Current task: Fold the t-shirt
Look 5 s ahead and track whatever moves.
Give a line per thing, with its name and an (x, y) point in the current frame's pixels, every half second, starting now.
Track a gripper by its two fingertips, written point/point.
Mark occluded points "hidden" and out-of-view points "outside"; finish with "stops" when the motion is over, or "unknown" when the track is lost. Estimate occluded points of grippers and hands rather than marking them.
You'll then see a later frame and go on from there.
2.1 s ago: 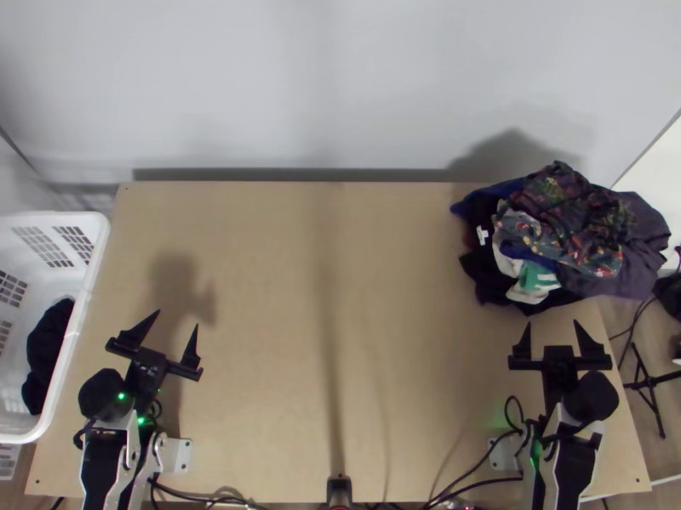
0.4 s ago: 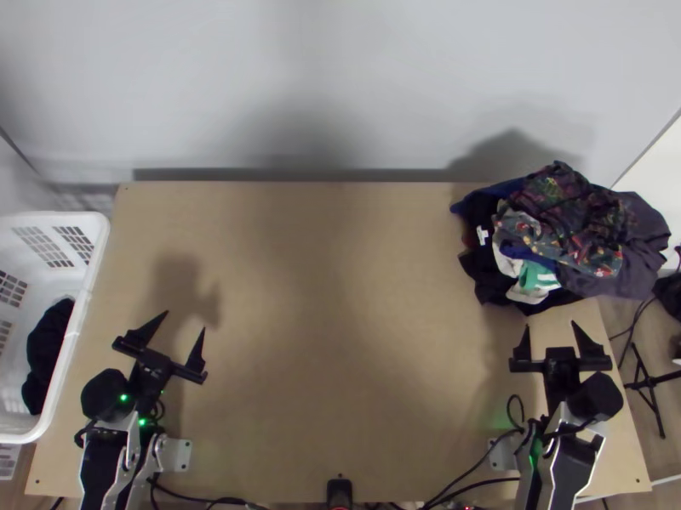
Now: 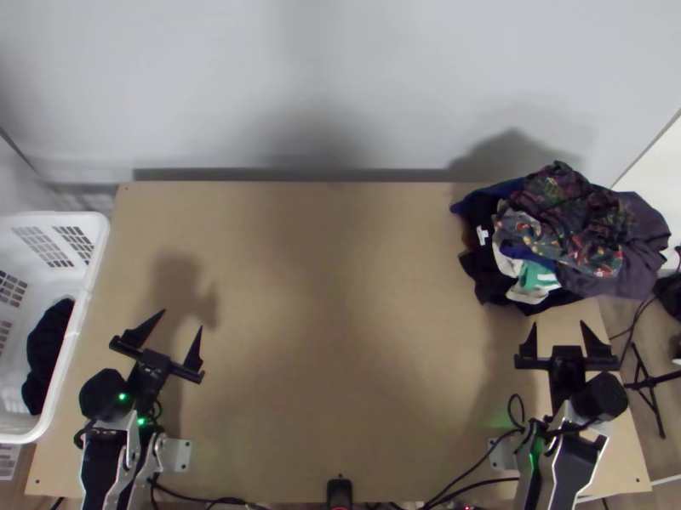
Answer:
black t-shirt with blue print: (48, 355) (48, 355) (48, 355) (48, 355) (48, 355) (47, 350) (45, 325) (43, 300) (146, 267) (284, 291) (330, 318)
robot's left gripper: (169, 313)/(206, 331) (77, 279)/(125, 284) (10, 344)/(50, 336) (16, 370)/(47, 361) (20, 375)/(50, 366) (35, 374)/(44, 372) (43, 367)/(43, 367) (8, 299)/(8, 299) (141, 206)/(141, 206) (275, 298)/(291, 317) (229, 314)/(250, 336)
robot's right gripper: (532, 321)/(580, 320) (569, 276)/(623, 280) (589, 251)/(642, 263) (615, 241)/(675, 256) (628, 236)/outside (633, 229)/outside (636, 225)/outside (633, 224)/outside (621, 237)/(678, 259) (603, 267)/(658, 287) (532, 295)/(579, 304)

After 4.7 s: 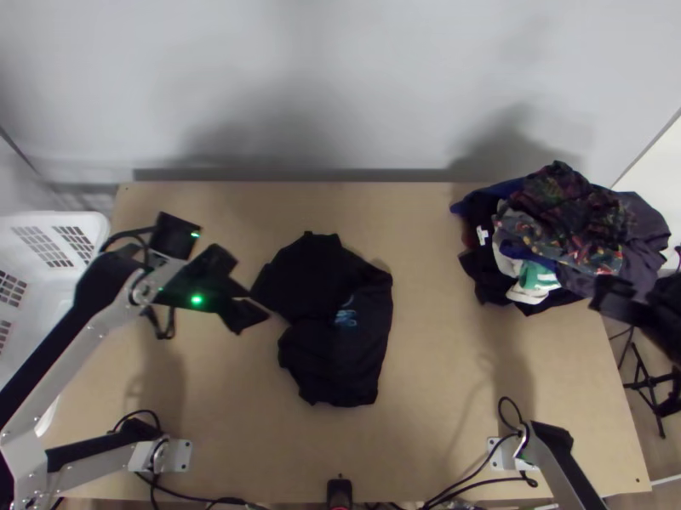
black t-shirt with blue print: (330, 318) (330, 318) (330, 318) (330, 318) (330, 318) (330, 318) (330, 317) (331, 317) (367, 282) (394, 282) (399, 284)
robot's left gripper: (248, 298)/(269, 321) (229, 321)/(250, 345) (229, 314)/(250, 337) (219, 316)/(243, 338) (220, 314)/(243, 336) (232, 282)/(254, 303) (248, 274)/(269, 288) (265, 284)/(269, 285) (230, 247)/(232, 247) (267, 272)/(286, 277) (317, 311)/(339, 325)
robot's right gripper: (588, 275)/(642, 293) (488, 306)/(532, 306) (395, 306)/(431, 295) (337, 315)/(367, 294) (343, 303)/(356, 293) (362, 293)/(362, 293) (366, 289)/(366, 289) (369, 285)/(370, 285) (425, 233)/(425, 233) (445, 251)/(445, 251) (444, 252)/(444, 252)

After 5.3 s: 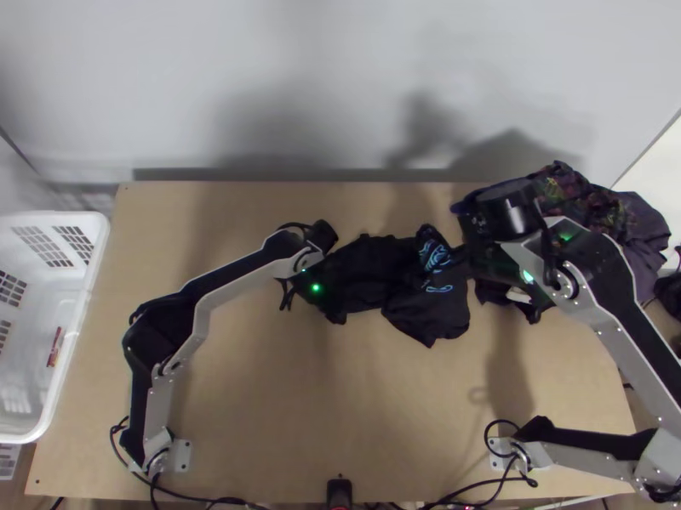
black t-shirt with blue print: (399, 284) (399, 285) (400, 285) (400, 286) (399, 286) (395, 286) (380, 285) (346, 300) (330, 301) (343, 275) (346, 293)
robot's left gripper: (321, 311)/(343, 328) (324, 297)/(345, 307) (328, 289)/(349, 304) (329, 281)/(348, 301) (337, 293)/(342, 299) (336, 287)/(337, 288) (276, 250)/(277, 250) (211, 255)/(211, 255) (187, 260)/(187, 260) (206, 224)/(206, 224) (261, 292)/(261, 292)
robot's right gripper: (449, 253)/(449, 253) (451, 256)/(451, 256) (453, 258)/(453, 258) (455, 261)/(455, 261) (455, 261)/(455, 261) (455, 261)/(455, 261) (470, 258)/(470, 258) (457, 313)/(457, 313) (456, 301)/(456, 301) (439, 234)/(439, 234) (423, 288)/(437, 288)

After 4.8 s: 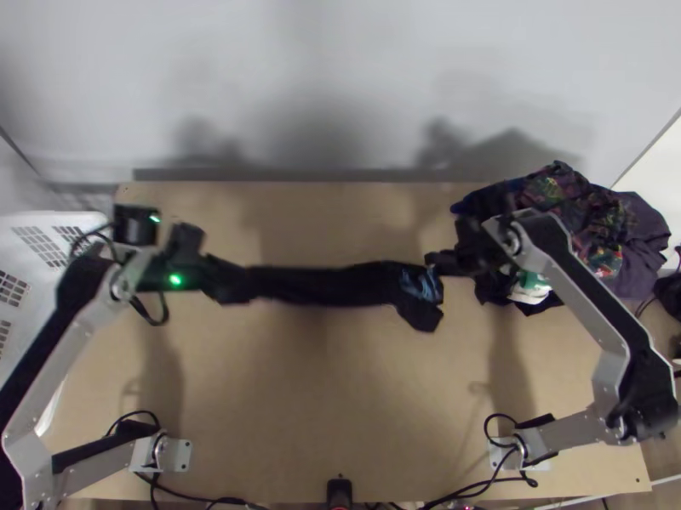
black t-shirt with blue print: (344, 289) (349, 300) (334, 296) (319, 299) (316, 301) (316, 301) (318, 295) (317, 236) (365, 359) stops
robot's left gripper: (251, 274)/(251, 274) (266, 293)/(266, 293) (220, 263)/(220, 263) (196, 264)/(196, 264) (202, 276)/(202, 276) (201, 278)/(201, 278) (192, 272)/(192, 272) (156, 260)/(156, 260) (192, 337)/(211, 360) (210, 325)/(225, 352) (285, 327)/(292, 356)
robot's right gripper: (431, 272)/(431, 272) (422, 309)/(454, 307) (428, 349)/(459, 336) (417, 323)/(450, 311) (402, 299)/(433, 291) (397, 290)/(416, 285) (410, 265)/(410, 265) (464, 209)/(464, 208) (460, 329)/(460, 328) (455, 363)/(455, 362) (450, 358)/(451, 358)

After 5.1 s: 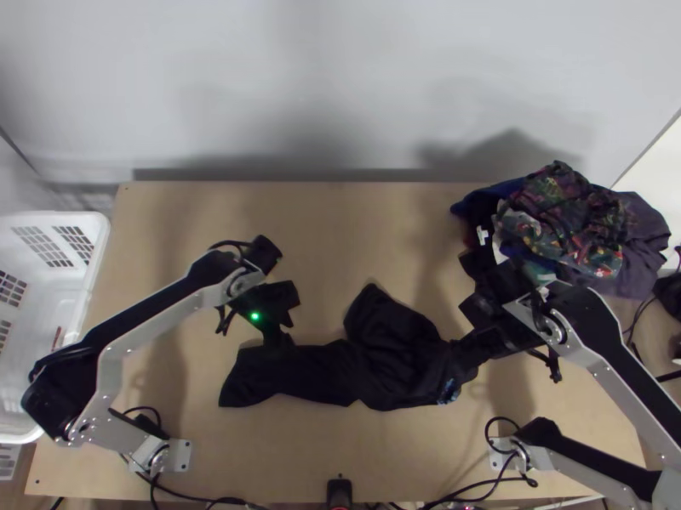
black t-shirt with blue print: (362, 361) (361, 361) (361, 360) (346, 308) (325, 269) (335, 320) (336, 330) stops
robot's left gripper: (289, 329)/(296, 358) (272, 344)/(276, 371) (268, 355)/(269, 358) (246, 265)/(246, 266) (226, 306)/(227, 308) (241, 345)/(252, 381) (291, 275)/(307, 302) (314, 278)/(325, 303) (312, 279)/(321, 302) (313, 272)/(321, 296) (314, 290)/(321, 313)
robot's right gripper: (450, 356)/(450, 356) (446, 351)/(447, 351) (444, 349)/(444, 348) (445, 253)/(446, 253) (450, 278)/(451, 278) (445, 360)/(445, 359) (442, 360)/(443, 359) (443, 355)/(444, 355) (445, 351)/(445, 350) stops

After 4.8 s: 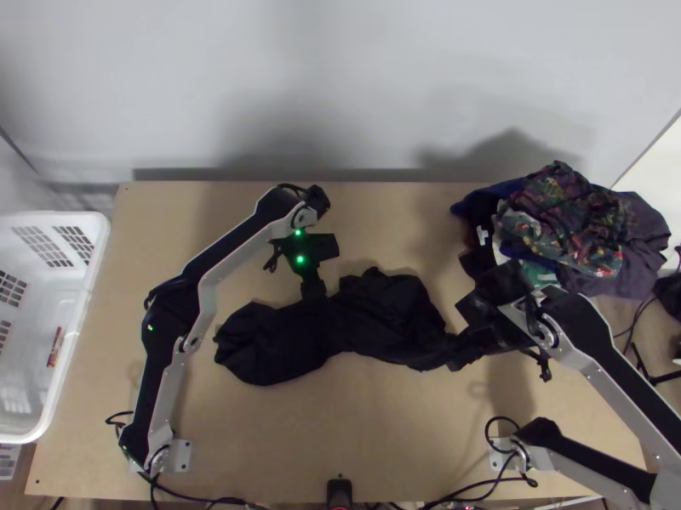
black t-shirt with blue print: (336, 328) (336, 328) (336, 327) (336, 325) (333, 311) (330, 297) (332, 300) (341, 329) (350, 358) (352, 363) (352, 363)
robot's left gripper: (314, 285)/(321, 308) (315, 296)/(321, 317) (320, 301)/(323, 314) (321, 300)/(321, 300) (297, 242)/(297, 243) (239, 202)/(239, 202) (243, 309)/(243, 309) (246, 366)/(247, 369) (245, 365)/(254, 406) (236, 324)/(251, 354) (232, 308)/(248, 331)
robot's right gripper: (446, 349)/(447, 348) (448, 347)/(449, 346) (449, 347)/(450, 347) (450, 345)/(450, 345) (458, 296)/(459, 296) (468, 230)/(469, 230) (445, 324)/(446, 324) (454, 403)/(455, 403) (453, 427)/(471, 403) (437, 366)/(464, 346) (407, 293)/(426, 283)

